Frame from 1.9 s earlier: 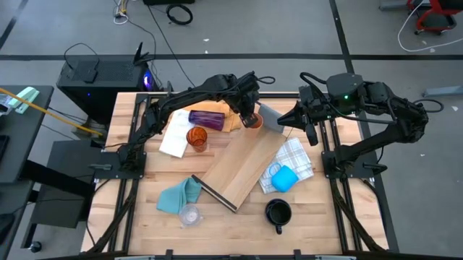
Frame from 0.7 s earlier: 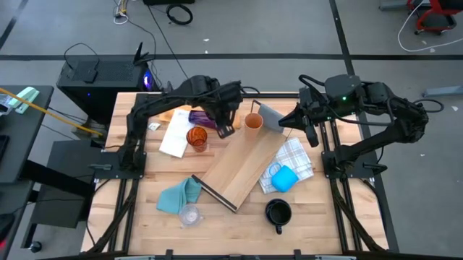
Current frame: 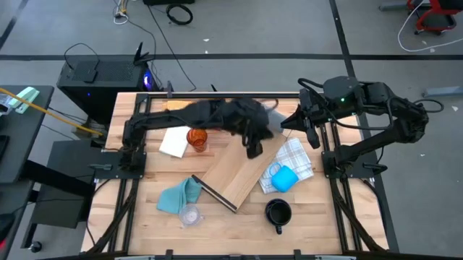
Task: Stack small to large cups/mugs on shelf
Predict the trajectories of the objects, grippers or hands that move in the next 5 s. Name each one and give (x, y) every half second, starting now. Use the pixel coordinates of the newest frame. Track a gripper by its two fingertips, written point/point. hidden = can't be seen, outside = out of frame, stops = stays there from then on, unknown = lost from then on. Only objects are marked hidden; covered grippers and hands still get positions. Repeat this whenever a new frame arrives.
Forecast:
robot's left gripper: (272, 136)/(273, 138) (280, 148)/(280, 148) (235, 122)/(235, 123) (210, 132)/(210, 132) (189, 133)/(189, 134) (187, 133)/(192, 136) (186, 130)/(192, 134) (187, 131)/(193, 135) (188, 131)/(193, 135) (189, 132)/(193, 135) (191, 134)/(194, 136)
robot's right gripper: (281, 128)/(280, 125) (288, 118)/(289, 116) (286, 116)/(286, 114) (280, 114)/(281, 112) stops

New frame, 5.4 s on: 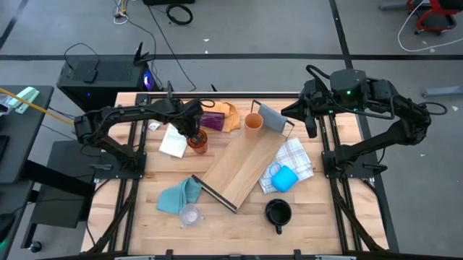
amber translucent glass: (198, 141) (202, 133) (214, 134) (226, 136) (233, 138) (235, 139) (237, 140) (237, 140) (238, 141) stops
robot's left gripper: (193, 134)/(193, 135) (199, 126)/(200, 127) (207, 121)/(207, 121) (222, 132)/(223, 132) (225, 132)/(225, 132) (225, 130)/(225, 131) (230, 135)/(230, 135) stops

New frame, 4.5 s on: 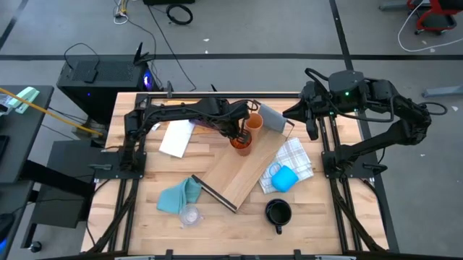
robot's left gripper: (234, 136)/(235, 137) (232, 134)/(233, 134) (232, 132)/(232, 133) (233, 124)/(233, 124) (232, 132)/(232, 132) (232, 130)/(233, 131) (233, 130)/(234, 130) (233, 130)/(234, 131) (235, 130)/(237, 131) stops

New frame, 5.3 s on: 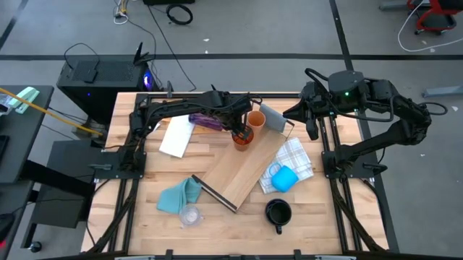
robot's left gripper: (234, 129)/(239, 133) (235, 130)/(240, 134) (235, 130)/(240, 134) (233, 123)/(239, 127) (238, 139)/(243, 146) (235, 148)/(238, 154) (239, 145)/(242, 151) (238, 141)/(241, 147) (224, 123)/(226, 130) (211, 111)/(213, 118) (210, 111)/(212, 118)
robot's right gripper: (282, 116)/(283, 114) (282, 116)/(283, 114) (282, 116)/(283, 114) (282, 116)/(283, 114) (283, 117)/(283, 115) (283, 117)/(283, 115) (283, 117)/(283, 115) (290, 150)/(290, 148) (283, 169)/(283, 168) (283, 182)/(283, 180) (285, 173)/(287, 170)

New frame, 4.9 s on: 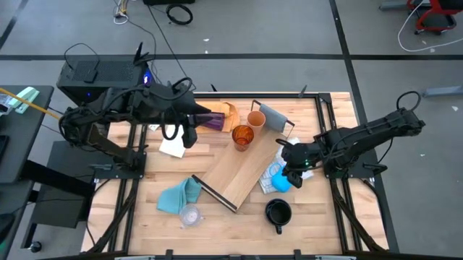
blue mug: (284, 178) (284, 178) (284, 178) (280, 179) (279, 181) (277, 183) (273, 178) (258, 165) (233, 162) (220, 161) (220, 156)
robot's right gripper: (282, 175)/(283, 172) (293, 172)/(294, 169) (294, 172)/(295, 169) (285, 174)/(286, 171) (281, 178)/(283, 175) (277, 187)/(278, 185) (276, 184)/(276, 184) (263, 171)/(263, 171) (237, 167)/(237, 167) (222, 168)/(222, 167) (221, 163)/(221, 163)

